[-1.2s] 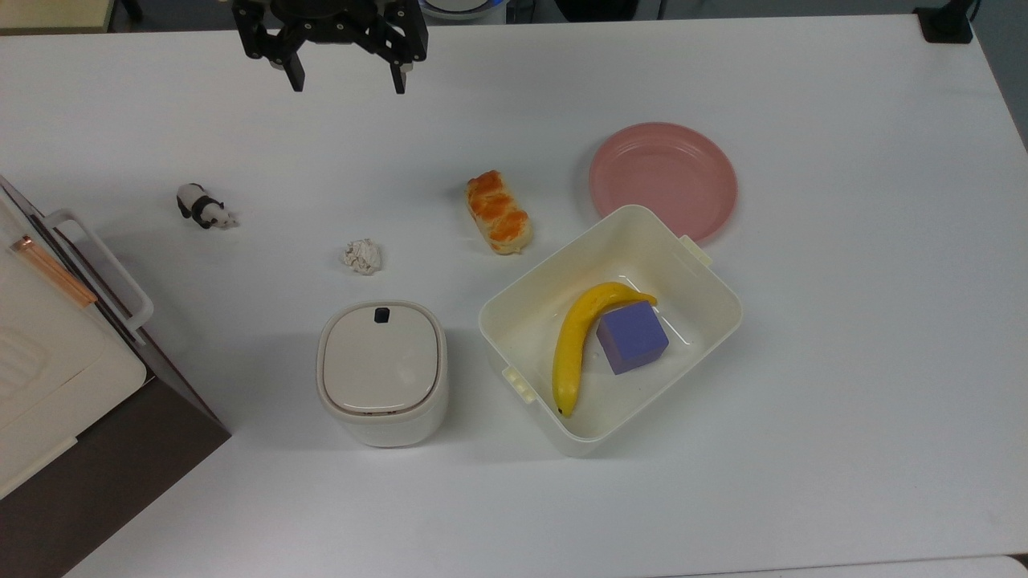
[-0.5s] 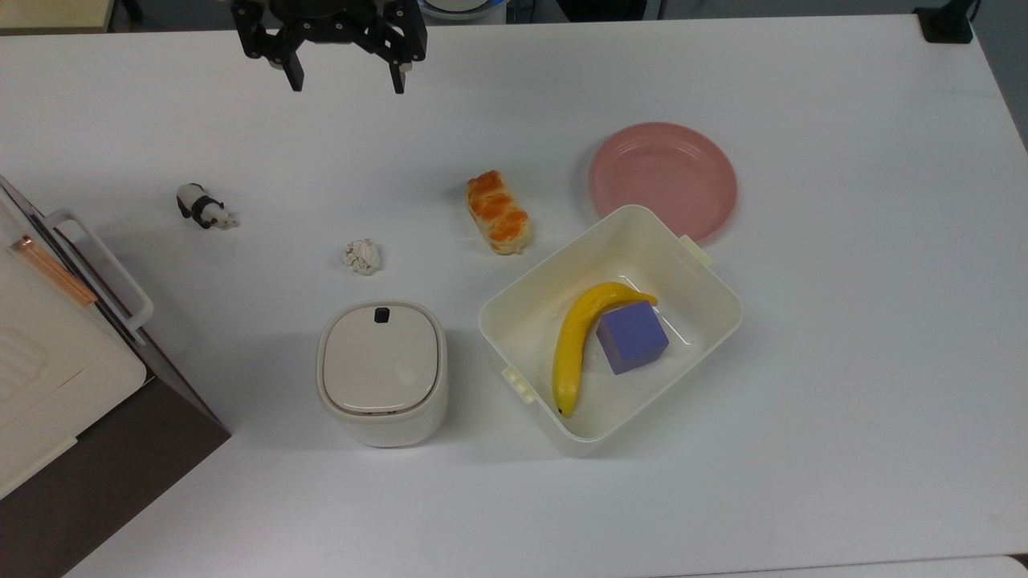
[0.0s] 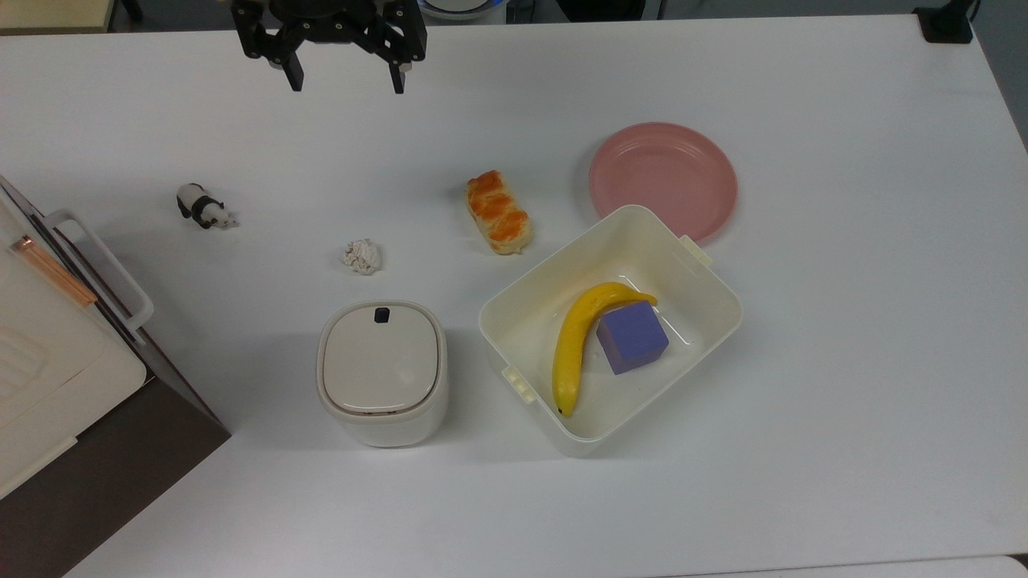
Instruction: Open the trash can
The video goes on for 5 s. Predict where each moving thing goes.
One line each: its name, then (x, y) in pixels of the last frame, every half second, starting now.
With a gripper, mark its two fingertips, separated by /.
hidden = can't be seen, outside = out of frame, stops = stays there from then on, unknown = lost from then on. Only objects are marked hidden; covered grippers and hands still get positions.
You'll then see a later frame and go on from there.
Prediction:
gripper: (303, 86)/(396, 88) (304, 86)/(396, 88) (305, 88)/(397, 89) (305, 88)/(397, 89) (305, 91)/(397, 91) (317, 99)/(392, 98) (365, 154)/(366, 154) (370, 258)/(371, 258) (370, 303)/(371, 304) (366, 309)/(367, 309) (392, 315)/(393, 315)

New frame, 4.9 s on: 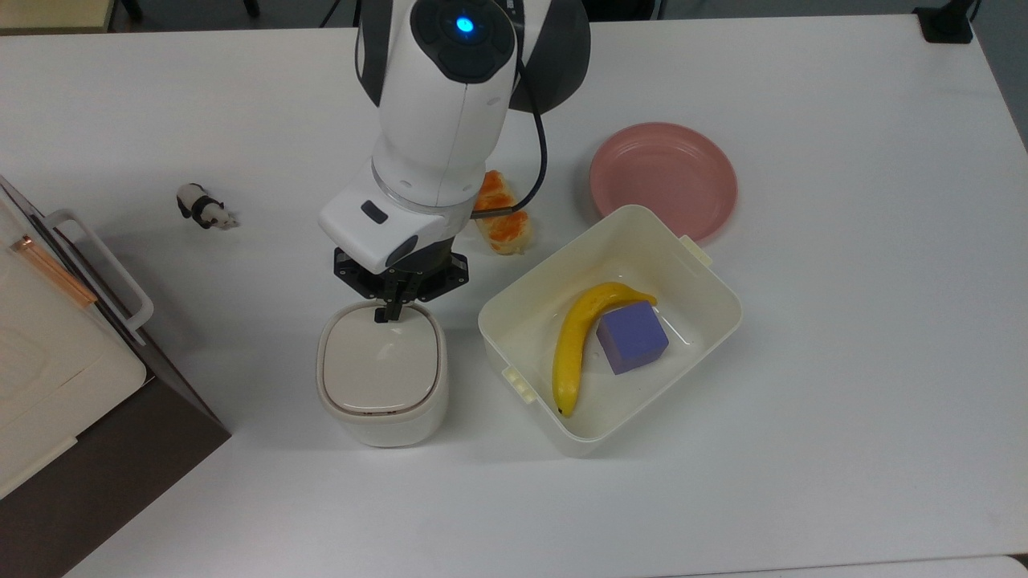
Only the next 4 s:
gripper: (390, 314)/(390, 314) (382, 315)/(382, 315) (372, 315)/(373, 315) (366, 315)/(366, 315) (299, 216)/(300, 216) (320, 163)/(321, 163) (305, 93)/(357, 91) (284, 64)/(381, 60) (283, 57)/(379, 56)

